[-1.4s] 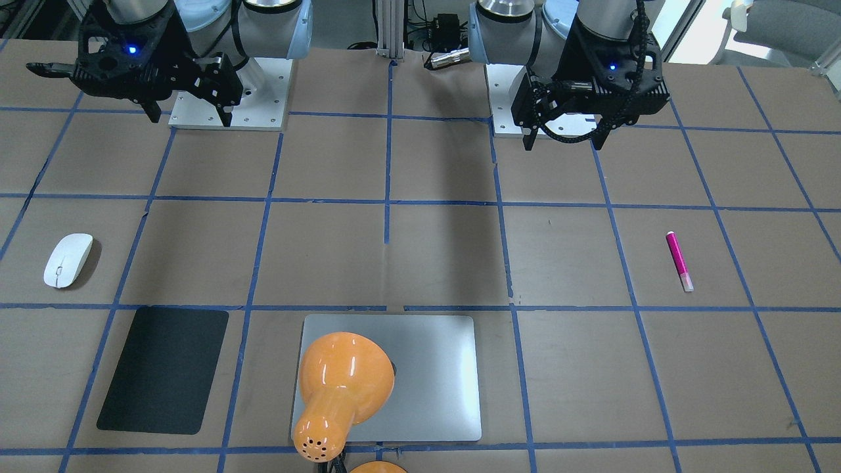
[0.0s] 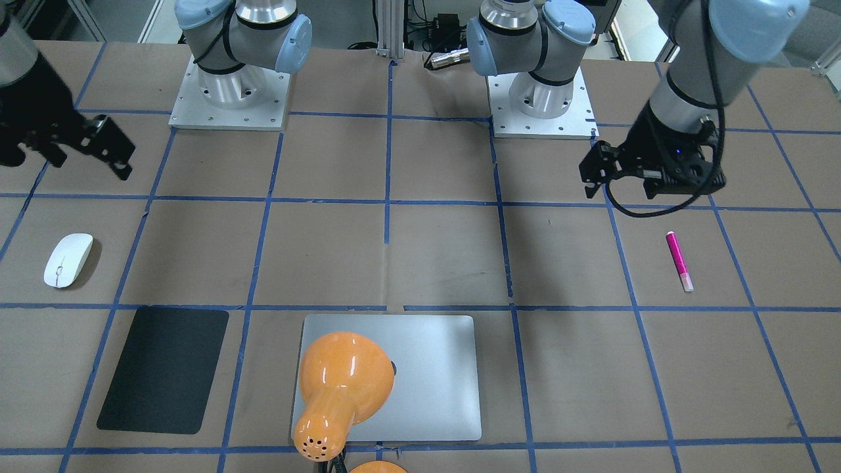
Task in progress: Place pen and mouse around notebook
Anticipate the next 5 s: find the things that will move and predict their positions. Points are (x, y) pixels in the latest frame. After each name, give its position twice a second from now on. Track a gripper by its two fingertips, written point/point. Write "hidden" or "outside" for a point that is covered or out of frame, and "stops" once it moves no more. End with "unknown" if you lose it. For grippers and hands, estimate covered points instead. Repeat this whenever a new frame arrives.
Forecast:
pink pen: (679, 261) (679, 261) (679, 261) (679, 261) (667, 259) (639, 253) (573, 249) (475, 245) (408, 243) (396, 242) (386, 242)
white computer mouse: (68, 260) (68, 260) (68, 260) (68, 260) (68, 260) (68, 260) (68, 260) (68, 260) (68, 265) (68, 277) (75, 293)
robot's left gripper: (666, 210)/(614, 209) (706, 245)/(661, 242) (698, 258)/(657, 254) (694, 266)/(659, 264) (677, 267)/(670, 266) (661, 257)/(654, 258) (577, 258)/(572, 262) (466, 252)/(462, 258) (406, 239)/(404, 246) (394, 238)/(393, 245) (392, 241)/(390, 248)
robot's right gripper: (100, 198)/(40, 186) (51, 247)/outside (36, 274)/outside (58, 280)/(11, 271) (82, 276)/(36, 270) (86, 273)/(39, 267) (89, 266)/(47, 261) (90, 262)/(54, 258) (82, 262)/(51, 259) (64, 268)/(30, 264) (119, 306)/(85, 302)

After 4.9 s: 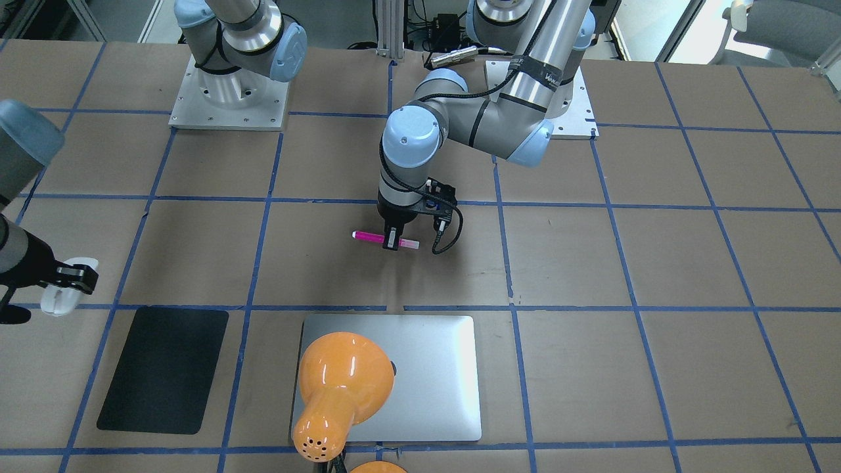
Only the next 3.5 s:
white computer mouse: (68, 286) (103, 323) (137, 359) (154, 376) stops
robot's left gripper: (392, 240)/(390, 247) (397, 235)/(391, 258) (432, 208)/(404, 237) (497, 162)/(450, 176) (581, 146)/(521, 143) (602, 171)/(540, 172) (599, 180)/(536, 182) (597, 179)/(534, 180)
robot's right gripper: (107, 298)/(73, 294) (157, 347)/(124, 341) (171, 376)/(138, 371) (175, 376)/(142, 371) (177, 377)/(126, 373) (163, 328)/(102, 324) (191, 213)/(124, 208) (225, 178)/(160, 171)

